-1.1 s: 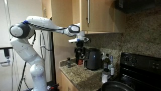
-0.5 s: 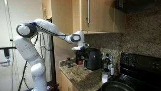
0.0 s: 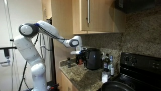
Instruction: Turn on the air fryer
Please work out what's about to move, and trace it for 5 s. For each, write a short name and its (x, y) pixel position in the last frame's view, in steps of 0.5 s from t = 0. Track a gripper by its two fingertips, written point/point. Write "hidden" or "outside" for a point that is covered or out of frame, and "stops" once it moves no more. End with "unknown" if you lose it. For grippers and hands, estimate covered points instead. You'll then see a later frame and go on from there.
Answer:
gripper: (85, 64)/(79, 64) (82, 63)/(77, 63) (80, 62)/(75, 61) (79, 59)/(74, 59) (80, 59)/(76, 58) (81, 57)/(76, 56) (81, 56)/(77, 55) (82, 56)/(78, 55) (83, 55)/(78, 55) (83, 55)/(79, 54) (84, 59)/(79, 59)

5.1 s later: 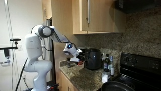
gripper: (84, 61)/(79, 60) (83, 58)/(78, 58) (82, 57)/(77, 57) (84, 53)/(79, 53) (84, 56)/(80, 56) (84, 57)/(80, 57) (84, 57)/(80, 57) (84, 57)/(80, 57) (84, 57)/(80, 58) (85, 57)/(81, 58) (85, 59)/(80, 59)

